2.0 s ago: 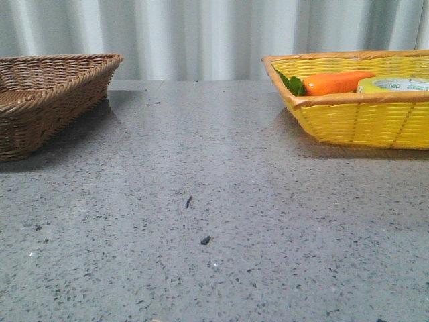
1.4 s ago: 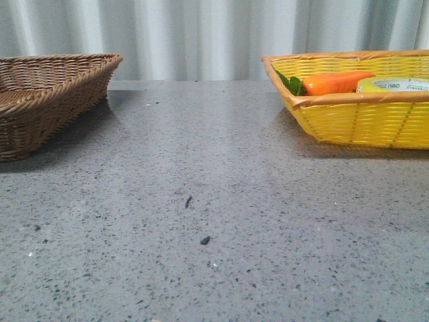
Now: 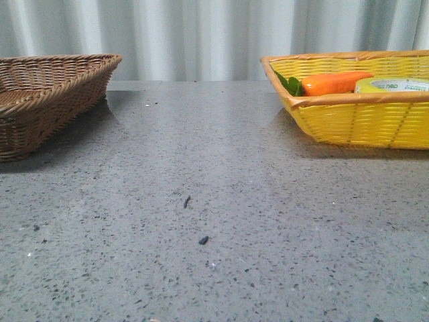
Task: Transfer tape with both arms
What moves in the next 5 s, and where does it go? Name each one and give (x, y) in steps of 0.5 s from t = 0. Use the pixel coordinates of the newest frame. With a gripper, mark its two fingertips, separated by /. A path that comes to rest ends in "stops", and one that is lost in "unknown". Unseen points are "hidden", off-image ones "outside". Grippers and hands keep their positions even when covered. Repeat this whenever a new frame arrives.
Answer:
yellow tape roll: (398, 99) (398, 99) (398, 99) (398, 99) (398, 99) (398, 99) (398, 99) (398, 99) (398, 99) (398, 79) (397, 0)

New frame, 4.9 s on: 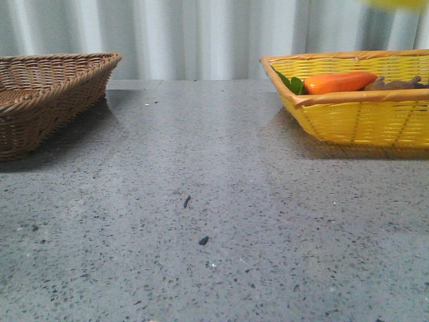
yellow tape roll: (397, 0) hidden (199, 118) (211, 124) (219, 127) (220, 127) (220, 130) (219, 134) hidden (9, 16) (6, 55)
left black gripper: outside outside outside outside outside outside (167, 103)/(200, 97) (181, 119)/(200, 113) outside outside outside

